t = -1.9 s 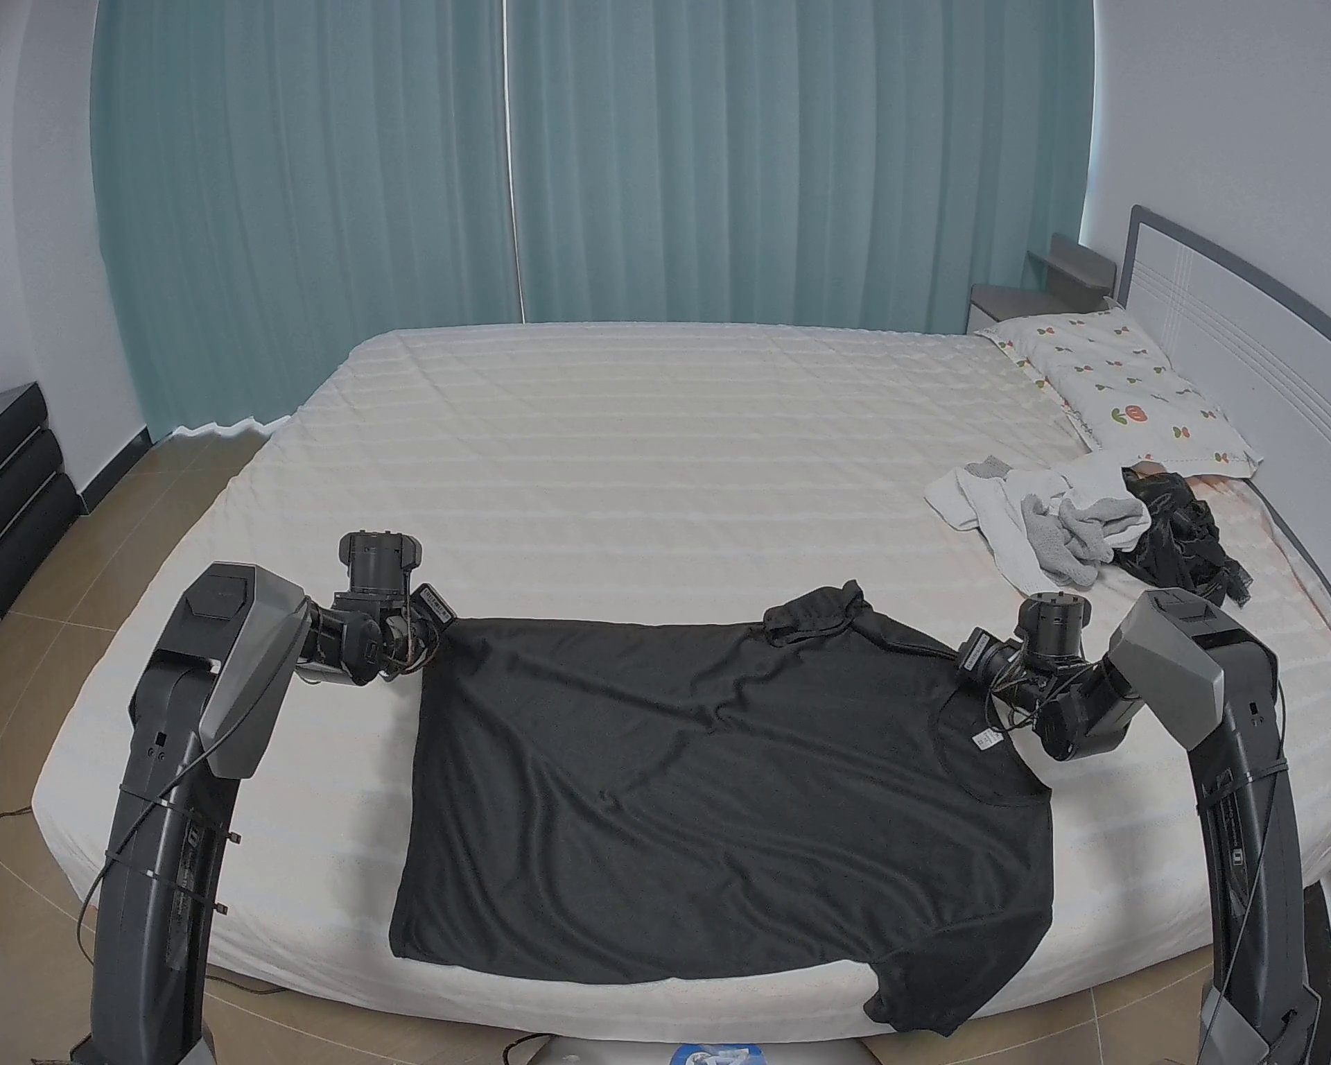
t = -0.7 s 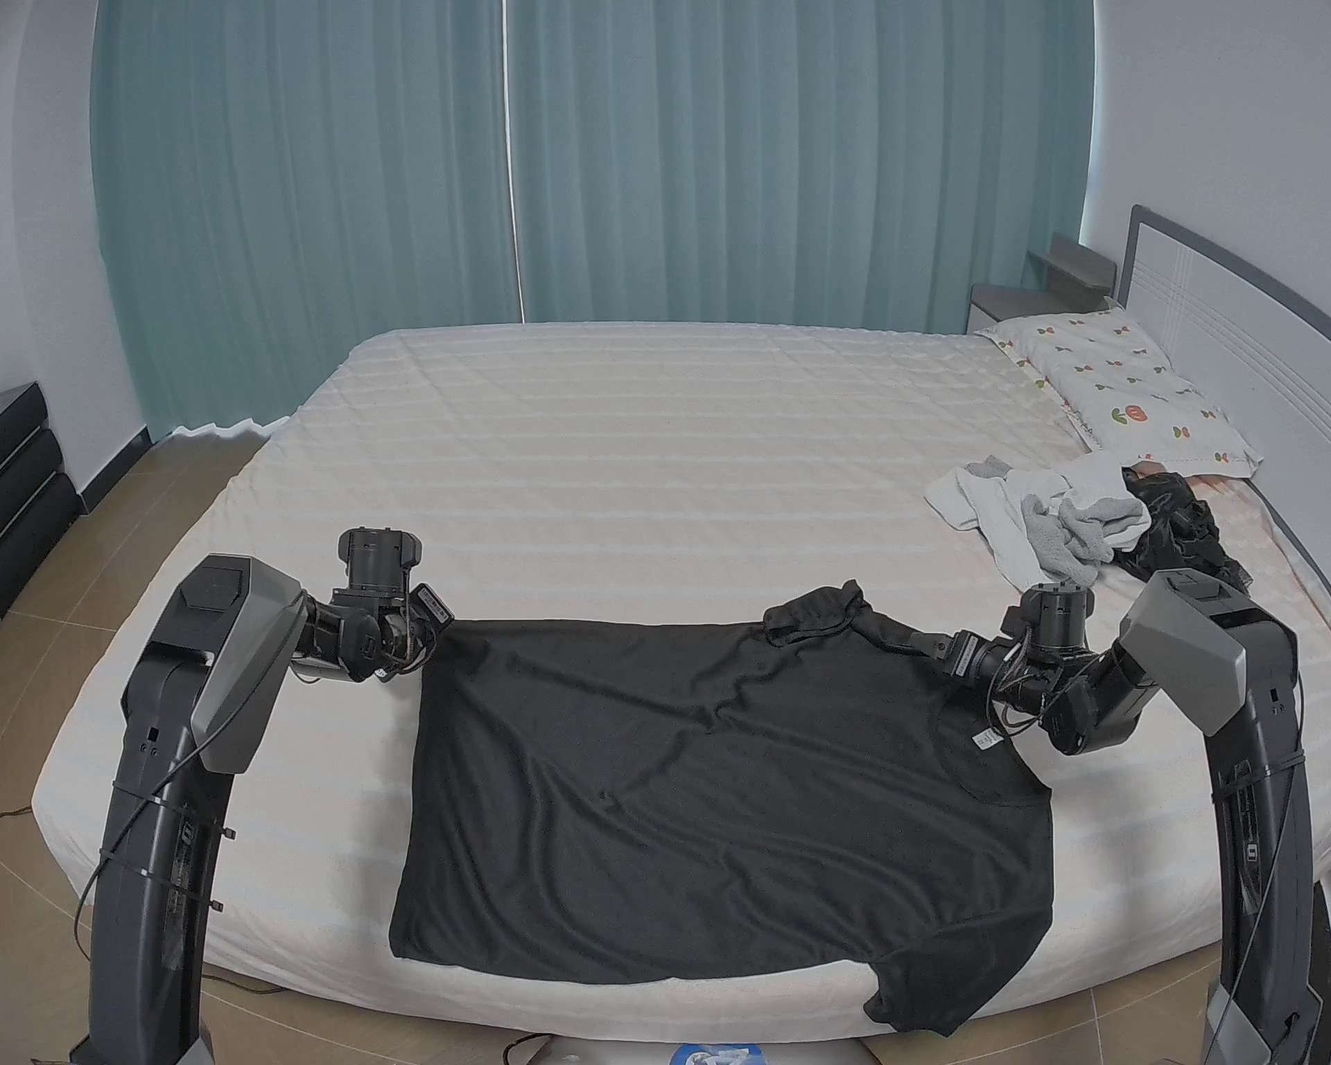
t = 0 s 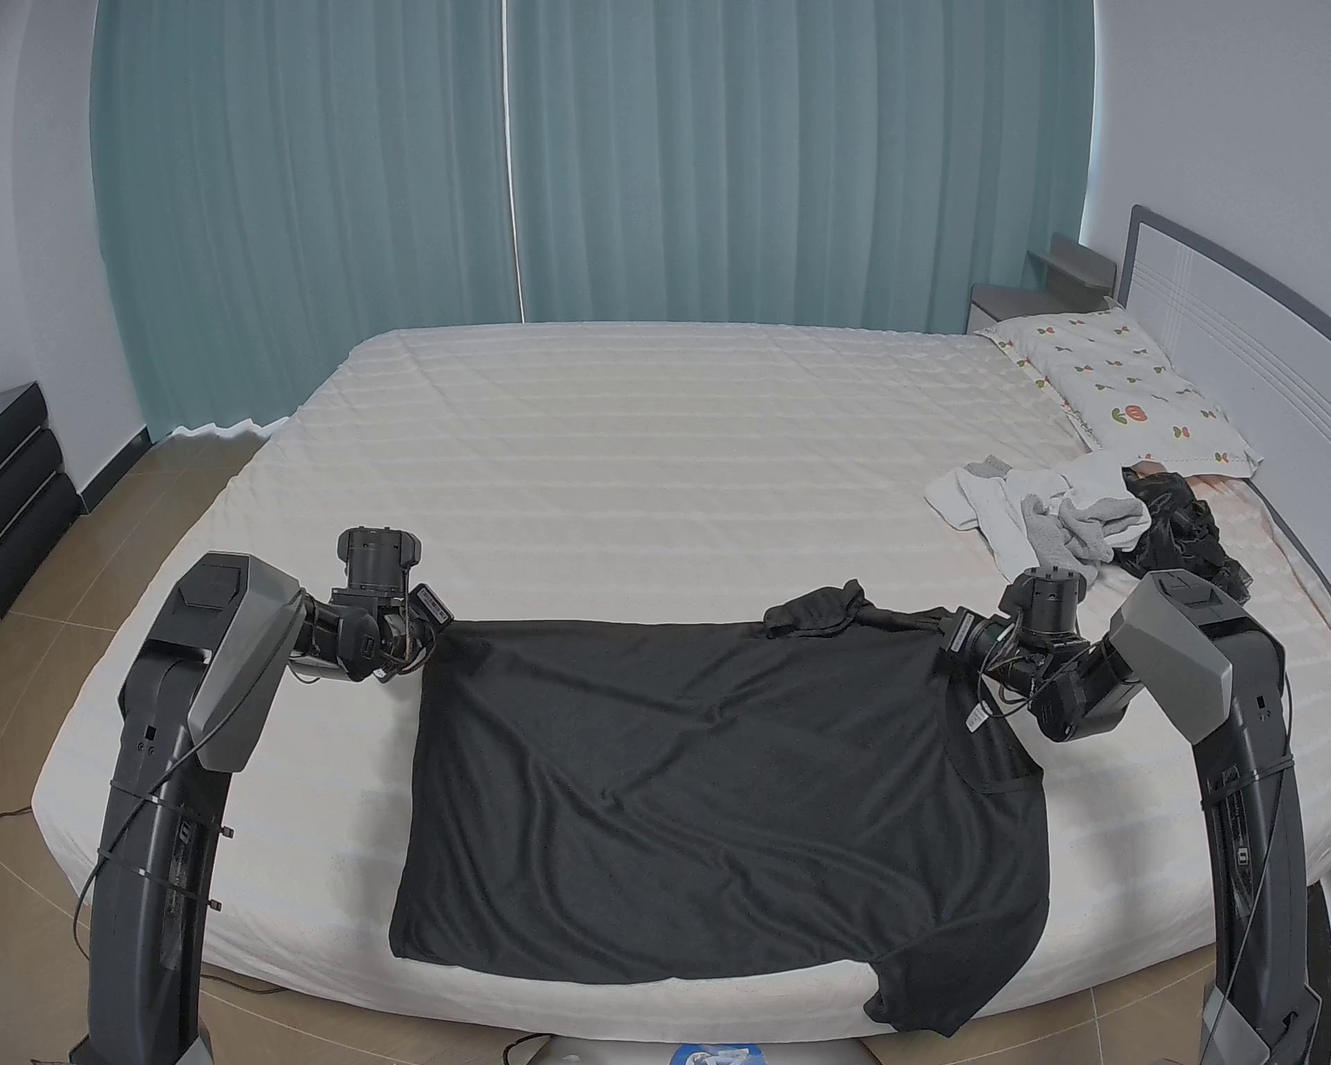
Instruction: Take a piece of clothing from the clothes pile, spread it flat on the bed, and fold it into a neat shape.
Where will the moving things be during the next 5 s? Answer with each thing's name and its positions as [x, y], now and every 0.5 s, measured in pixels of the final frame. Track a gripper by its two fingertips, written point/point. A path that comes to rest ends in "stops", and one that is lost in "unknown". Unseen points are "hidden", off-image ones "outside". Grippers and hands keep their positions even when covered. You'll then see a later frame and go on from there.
black T-shirt: [732, 792] [737, 781] [738, 777] [738, 780] [738, 773] [738, 751] [738, 740] stops
robot's left gripper: [422, 632]/[425, 629] [424, 625]/[427, 622] [427, 630]/[440, 618] [379, 660]/[436, 605] [365, 748]/[427, 687] [389, 832]/[456, 783] [405, 887]/[486, 857] [410, 890]/[498, 875] [447, 889]/[458, 887] [441, 849]/[446, 848] [441, 820]/[445, 818]
robot's right gripper: [952, 613]/[957, 615] [977, 574]/[982, 577] [963, 600]/[989, 614] [985, 575]/[1041, 609] [1011, 606]/[1067, 645] [1023, 630]/[1077, 673] [1006, 699]/[1057, 734] [1004, 707]/[1056, 740] [1004, 716]/[1057, 747] [1009, 776]/[1063, 805] [995, 777]/[1050, 806]

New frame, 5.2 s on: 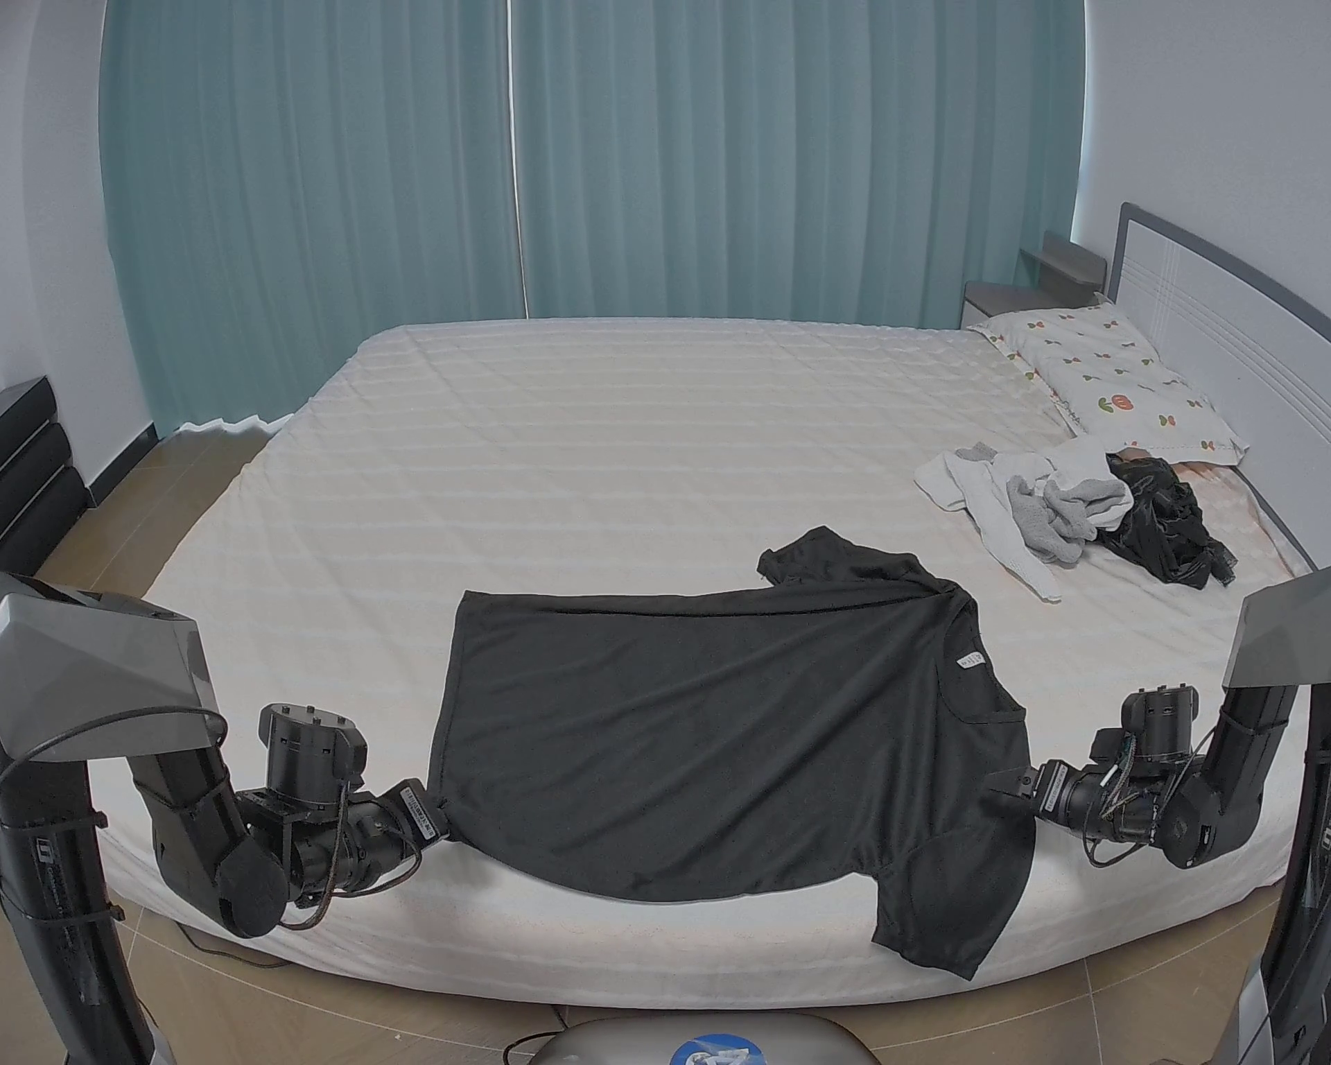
robot's left gripper: [440, 819]/[444, 817] [438, 823]/[442, 821] [443, 814]/[446, 812] [441, 812]/[444, 809] [441, 813]/[445, 810] [440, 816]/[444, 813] [440, 817]/[444, 814] [434, 823]/[438, 820] [418, 849]/[422, 846] [413, 886]/[418, 884] [405, 924]/[410, 923]
robot's right gripper: [990, 775]/[1045, 805] [1012, 765]/[1015, 766] [1003, 717]/[1023, 729] [1013, 768]/[1063, 784] [981, 817]/[1034, 825] [971, 820]/[1024, 826] [1003, 823]/[1006, 823] [1051, 831]/[1053, 832] [1067, 844]/[1069, 845] [1078, 857]/[1080, 857] [1091, 860]/[1093, 860]

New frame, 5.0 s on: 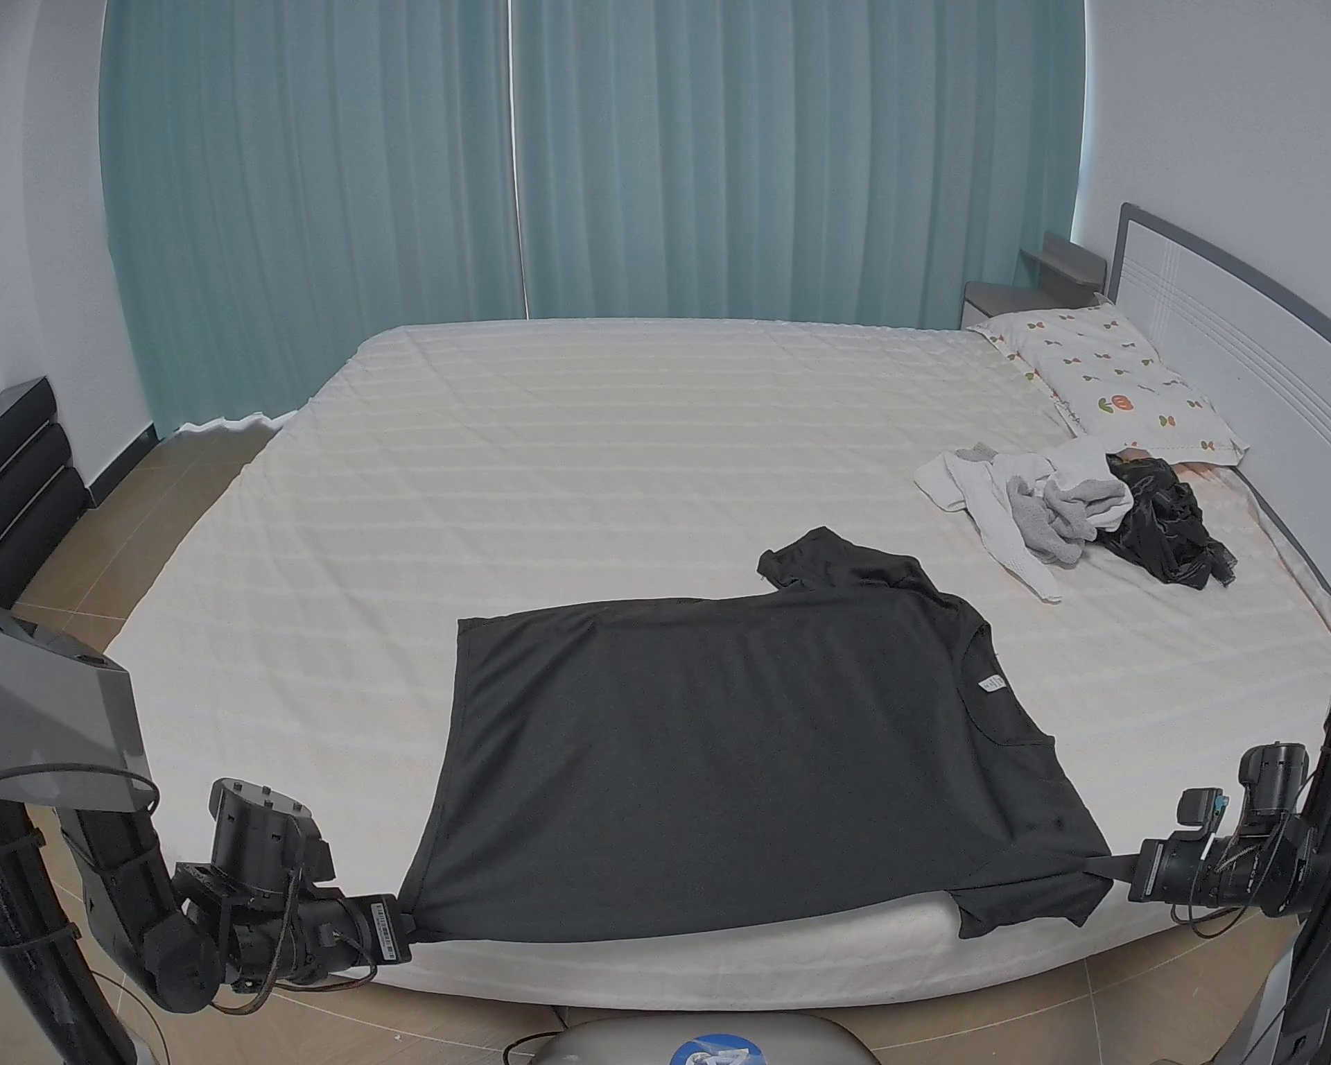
black T-shirt: [753, 757] [751, 780] [757, 770] [755, 751] [753, 736] [749, 728] stops
robot's left gripper: [405, 924]/[410, 923] [396, 964]/[402, 965] [403, 897]/[408, 896] [397, 830]/[402, 828] [412, 800]/[416, 798] [407, 781]/[411, 779] [426, 770]/[430, 768] [436, 753]/[440, 751] [403, 763]/[470, 713] [406, 834]/[482, 803] [434, 841]/[488, 820]
robot's right gripper: [1091, 860]/[1093, 860] [1090, 892]/[1092, 892] [1090, 862]/[1092, 862] [1076, 777]/[1078, 777] [1064, 766]/[1066, 766] [1041, 748]/[1043, 748] [1020, 740]/[1023, 741] [1010, 742]/[1013, 743] [995, 725]/[1038, 748] [1021, 736]/[1063, 764] [1028, 738]/[1069, 765]

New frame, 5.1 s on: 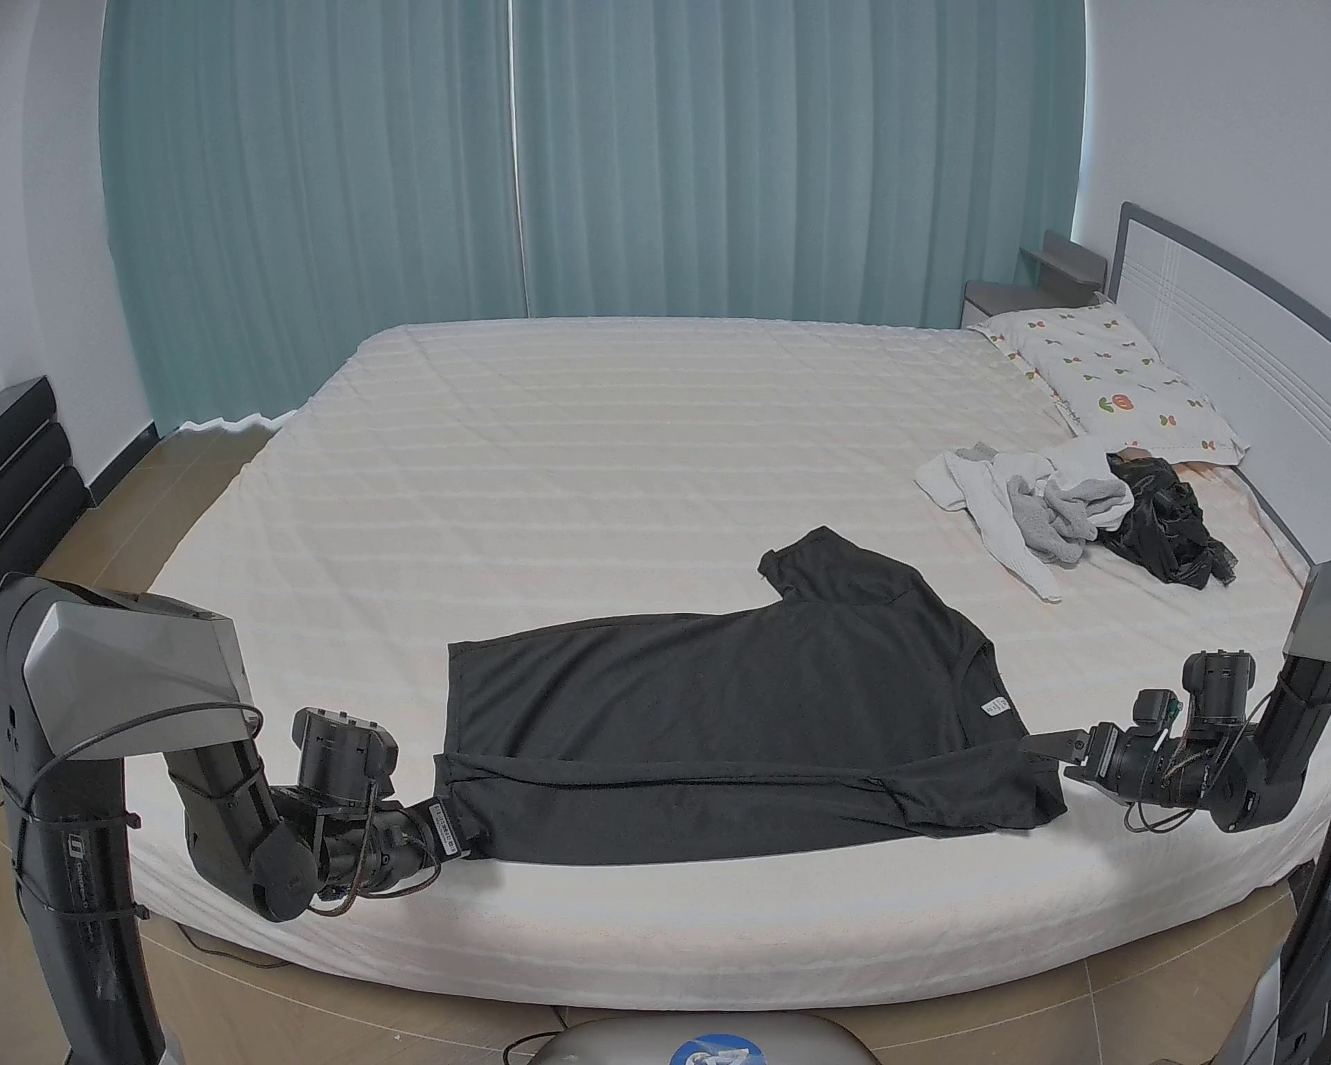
black T-shirt: [751, 724] [751, 724] [751, 728] [751, 733] [749, 741] [738, 763] [729, 781] [724, 788] [722, 772] [720, 753] [720, 752]
robot's left gripper: [450, 838]/[473, 830] [437, 853]/[442, 852] [411, 855]/[437, 849] [382, 830]/[463, 804] [383, 818]/[462, 789] [389, 831]/[470, 803] [391, 829]/[470, 800] [378, 808]/[452, 769] stops
robot's right gripper: [1028, 738]/[1070, 766] [1029, 738]/[1071, 765] [1028, 740]/[1070, 768] [1028, 746]/[1070, 775] [1024, 749]/[1065, 777] [1023, 751]/[1065, 778] [1016, 757]/[1059, 784] [972, 788]/[1020, 811] [968, 793]/[1016, 814] [963, 771]/[1013, 790] [971, 774]/[987, 781]

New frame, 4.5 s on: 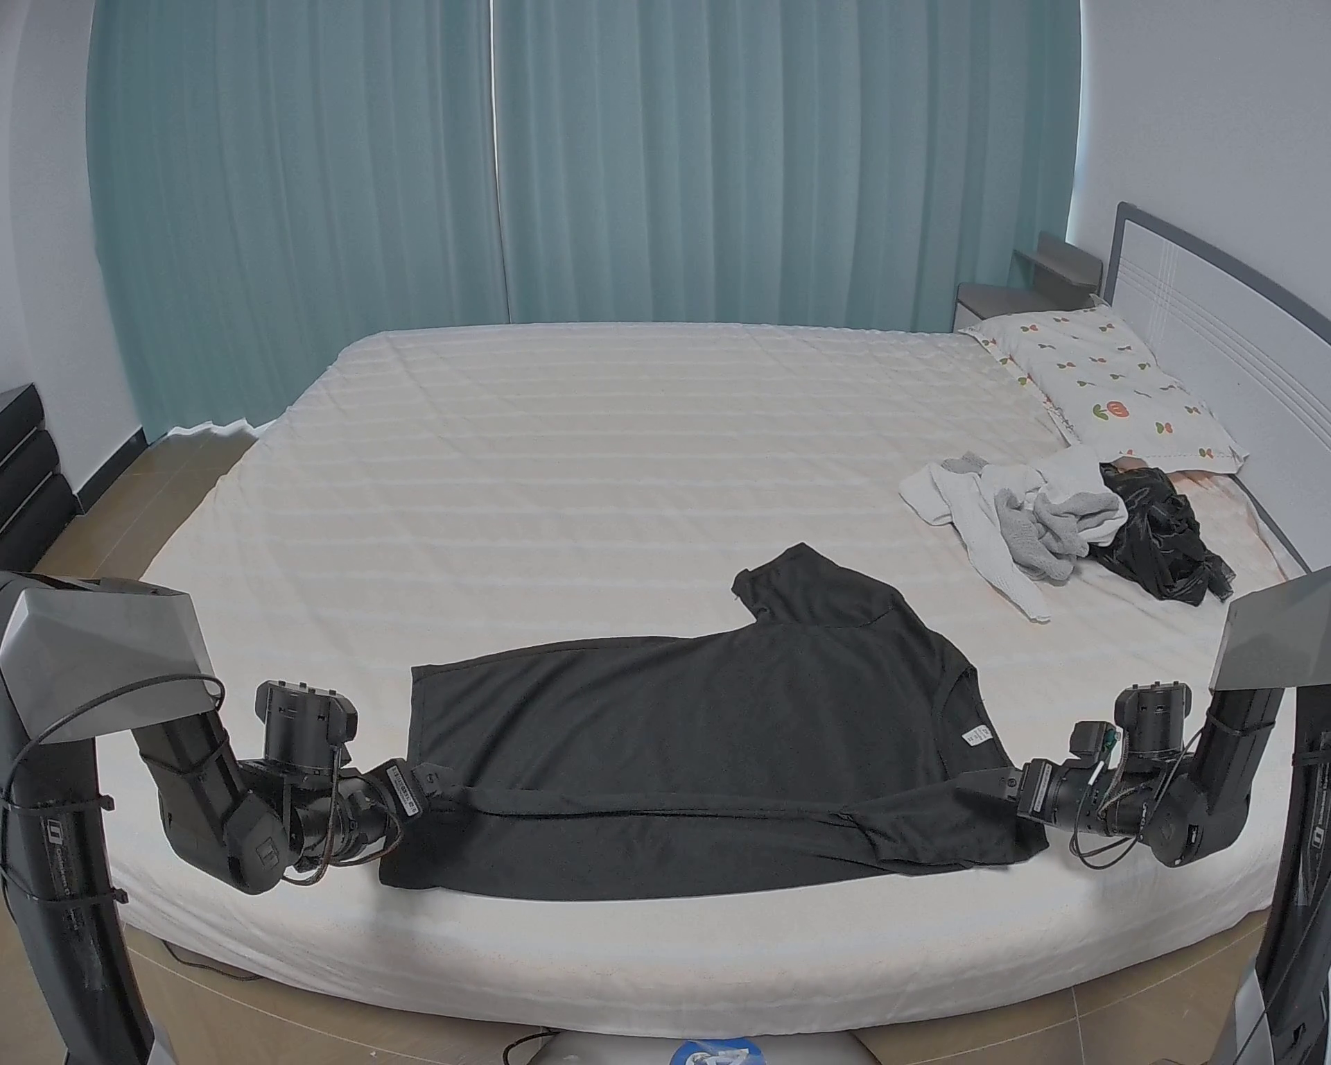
robot's left gripper: [379, 815]/[453, 777] [380, 816]/[453, 778] [380, 820]/[454, 782] [380, 814]/[453, 777] [380, 808]/[454, 772] [378, 776]/[448, 733] [399, 712]/[467, 671] [403, 707]/[468, 669] [432, 689]/[439, 684] [415, 669]/[420, 666] [417, 672]/[421, 669]
robot's right gripper: [963, 771]/[1013, 790] [971, 774]/[987, 781] [988, 748]/[990, 750] [972, 743]/[1004, 763] [967, 741]/[1013, 772] [980, 728]/[1025, 760] [984, 727]/[1030, 759] [982, 728]/[1028, 759] [968, 698]/[1016, 731] [921, 664]/[976, 694] [905, 613]/[966, 640]

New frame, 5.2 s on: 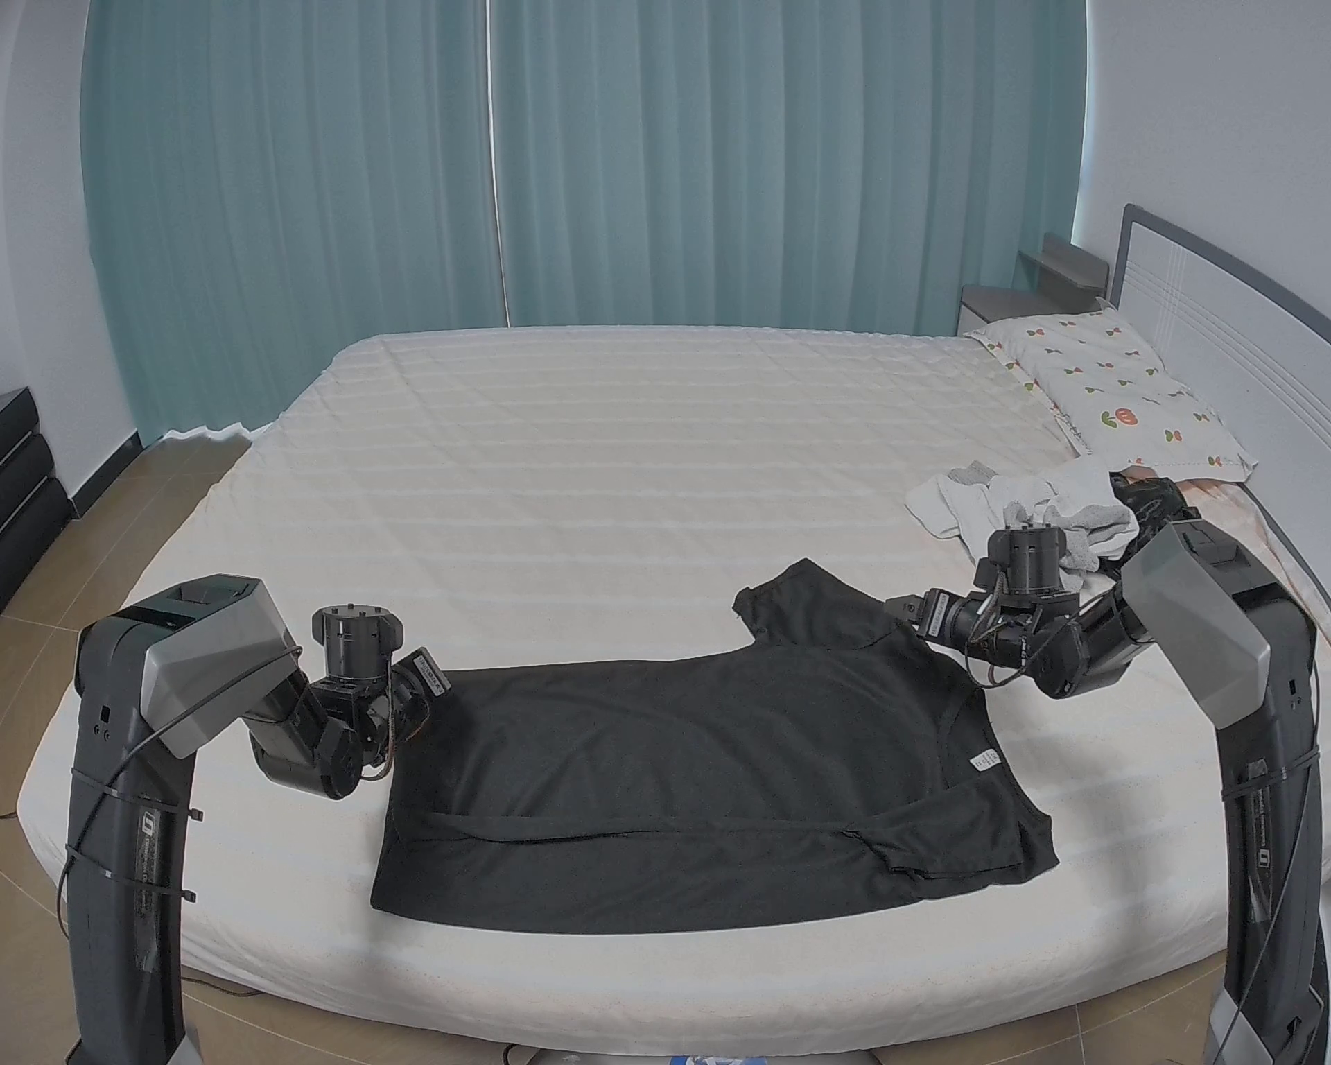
black T-shirt: [720, 776] [720, 776] [720, 776] [720, 772] [717, 766] [715, 775] [714, 799] [715, 811] stops
robot's left gripper: [416, 676]/[421, 673] [418, 686]/[423, 683] [419, 681]/[423, 678] [409, 663]/[414, 660] [400, 647]/[405, 644] [391, 656]/[395, 653] [386, 719]/[391, 717] [389, 765]/[394, 763] [355, 777]/[434, 758] [332, 768]/[398, 721] [337, 768]/[402, 718]
robot's right gripper: [889, 599]/[954, 621] [872, 609]/[937, 628] [907, 614]/[910, 616] [925, 596]/[928, 597] [957, 586]/[960, 588] [966, 615]/[969, 617] [985, 697]/[987, 699] [981, 758]/[984, 759] [956, 742]/[1005, 764] [932, 689]/[985, 714] [888, 716]/[947, 738]

